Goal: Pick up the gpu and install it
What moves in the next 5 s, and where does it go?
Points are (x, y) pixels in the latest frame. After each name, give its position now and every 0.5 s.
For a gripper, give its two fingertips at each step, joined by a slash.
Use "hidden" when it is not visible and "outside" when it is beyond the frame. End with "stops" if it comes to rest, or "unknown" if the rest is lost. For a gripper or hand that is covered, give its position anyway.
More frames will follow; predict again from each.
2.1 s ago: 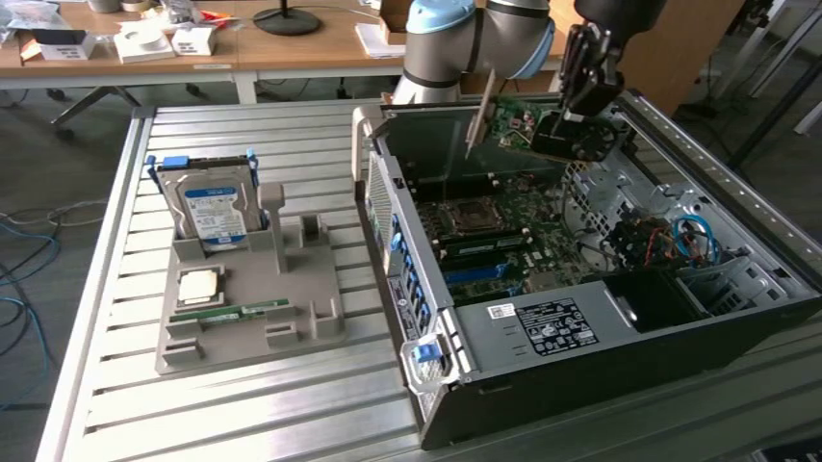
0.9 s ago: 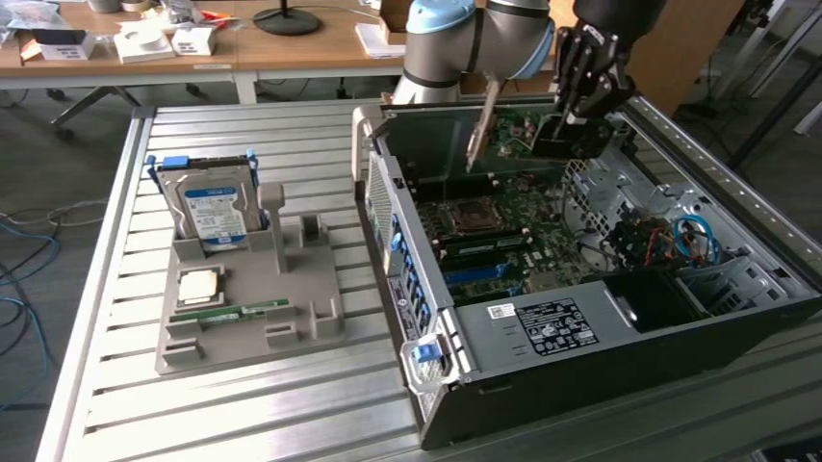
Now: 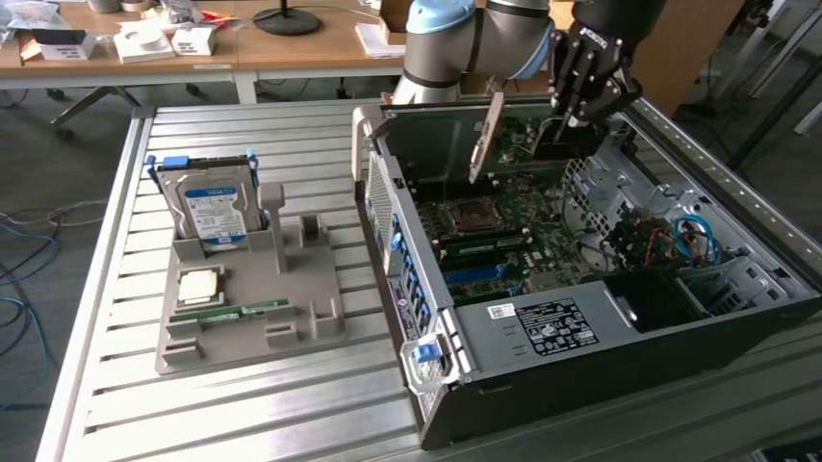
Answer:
green graphics card: (542, 137) (541, 141) (540, 145) (538, 150) (536, 153) (534, 156) (532, 159) (531, 161) (531, 163) stops
gripper: (556, 128)/(564, 136) (556, 129)/(563, 138) (553, 135)/(561, 144) (552, 138)/(560, 147) (549, 141)/(557, 149) (546, 145)/(554, 153) (545, 147)/(552, 156) (545, 148)/(552, 156) (543, 152)/(551, 160) stops

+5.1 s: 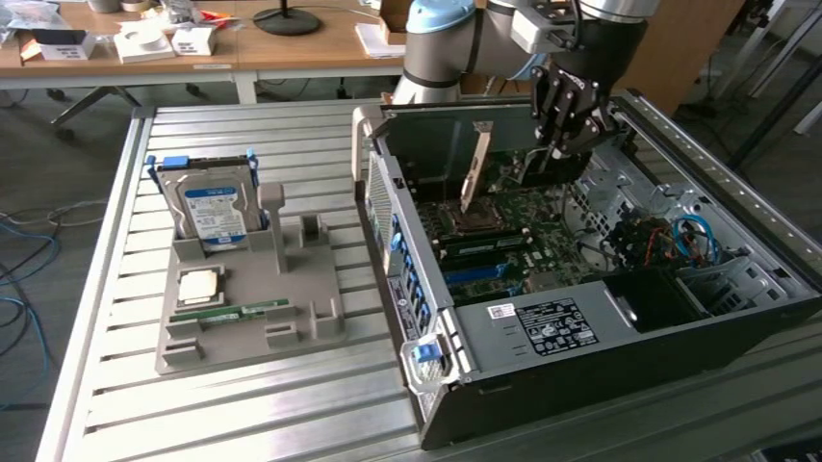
green graphics card: (529, 168) (529, 172) (528, 175) (527, 178) (526, 182) (525, 185) (524, 188) (523, 190) stops
gripper: (542, 157)/(549, 166) (545, 162)/(552, 171) (547, 165)/(554, 174) (545, 168)/(552, 177) (542, 174)/(549, 183) (540, 177)/(547, 186) (539, 179)/(546, 188) stops

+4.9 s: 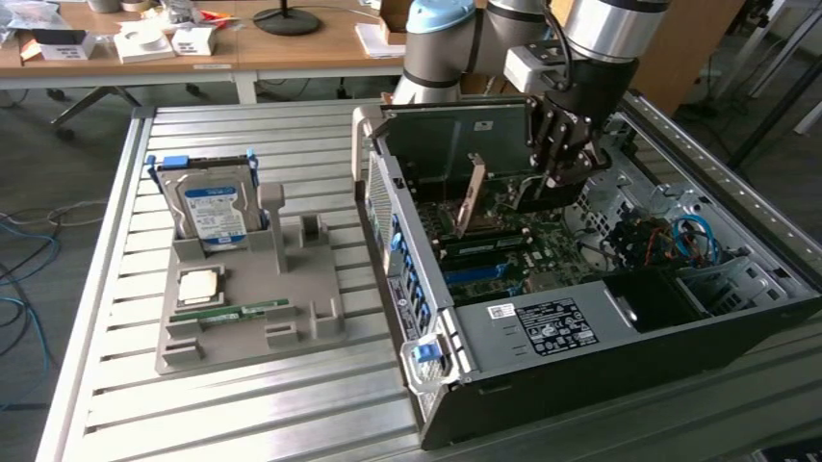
green graphics card: (521, 194) (521, 195) (520, 197) (519, 199) (516, 204) (513, 208) (511, 213) (508, 218) stops
gripper: (538, 184)/(545, 193) (537, 185)/(544, 195) (537, 187)/(543, 196) (536, 189)/(542, 198) (533, 195)/(540, 204) (530, 200)/(536, 209) (526, 206)/(533, 215) (523, 210)/(530, 219) stops

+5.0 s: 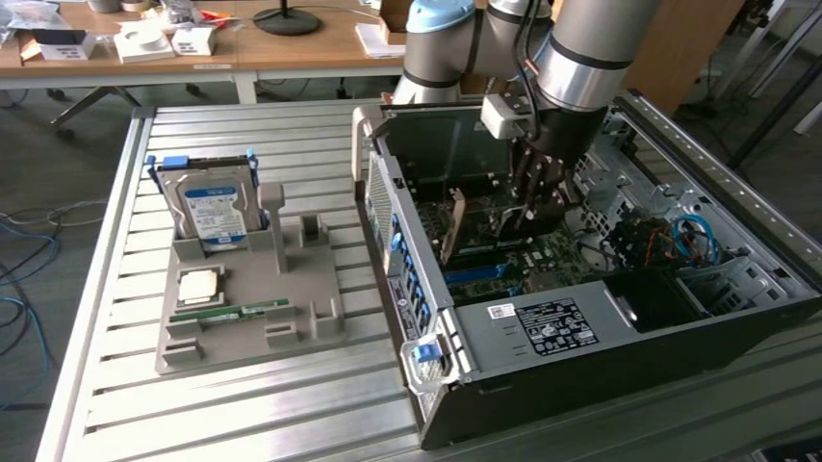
green graphics card: (505, 222) (505, 224) (502, 227) (497, 230) (494, 233) (492, 235) (490, 236) stops
gripper: (520, 214)/(526, 224) (521, 216)/(527, 226) (517, 218)/(523, 227) (512, 221)/(518, 231) (510, 223)/(516, 232) (508, 226)/(513, 236) (505, 228)/(510, 237) (505, 231)/(510, 240) (502, 231)/(507, 241) stops

